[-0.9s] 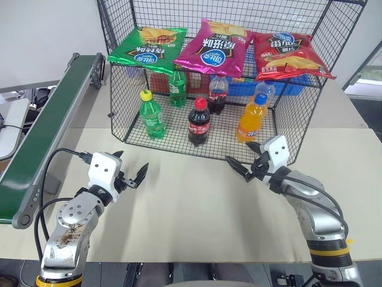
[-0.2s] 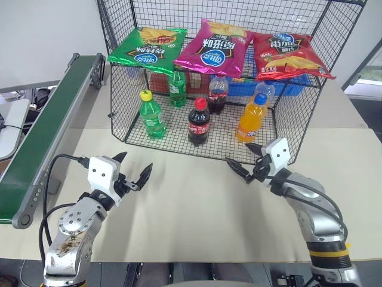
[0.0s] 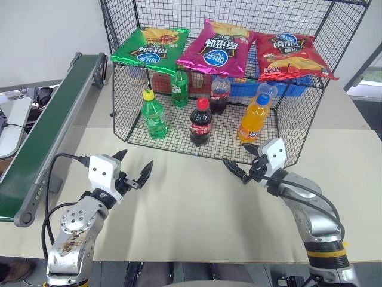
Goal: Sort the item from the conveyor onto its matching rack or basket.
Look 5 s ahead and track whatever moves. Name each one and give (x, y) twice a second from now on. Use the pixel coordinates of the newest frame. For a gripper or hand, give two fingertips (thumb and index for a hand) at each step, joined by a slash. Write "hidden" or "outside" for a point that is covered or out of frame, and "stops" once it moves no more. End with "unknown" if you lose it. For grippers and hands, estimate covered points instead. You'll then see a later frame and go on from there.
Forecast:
green soda bottle with yellow cap: (152, 116) (152, 116) (130, 98) (48, 27) (67, 39) (62, 53) (53, 67) (37, 88) (24, 113) (15, 141) (8, 164)
left gripper: (127, 149)/(153, 160) (127, 148)/(153, 158) (128, 145)/(154, 156) (122, 155)/(148, 166) (104, 156)/(134, 164) (62, 148)/(98, 151) (18, 142)/(35, 139) (0, 141)/(5, 135) (0, 142)/(9, 138) (0, 141)/(7, 140) (0, 141)/(7, 142)
right gripper: (222, 158)/(241, 144) (219, 155)/(239, 141) (218, 151)/(238, 136) (213, 154)/(233, 139) (204, 150)/(223, 133) (192, 140)/(212, 120) (163, 126)/(176, 96) (136, 102)/(145, 64) (132, 93)/(142, 53) (136, 96)/(147, 56) (140, 97)/(152, 57)
human hand: outside outside (147, 93)/(155, 98) outside (51, 18)/(57, 20) outside outside outside outside outside outside

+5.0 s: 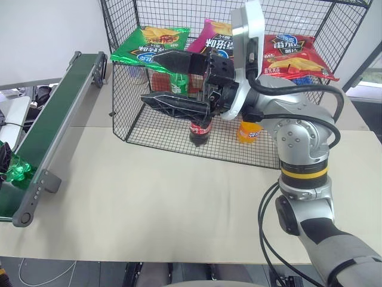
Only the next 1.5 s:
green soda bottle with yellow cap: (8, 164) (114, 127) (162, 110) (170, 111)
left gripper: (0, 141)/(7, 142) (103, 119)/(127, 126) (154, 107)/(174, 111) (162, 109)/(181, 110)
right gripper: (140, 97)/(152, 57) (172, 125)/(188, 98) (181, 131)/(201, 110) (187, 133)/(209, 115)

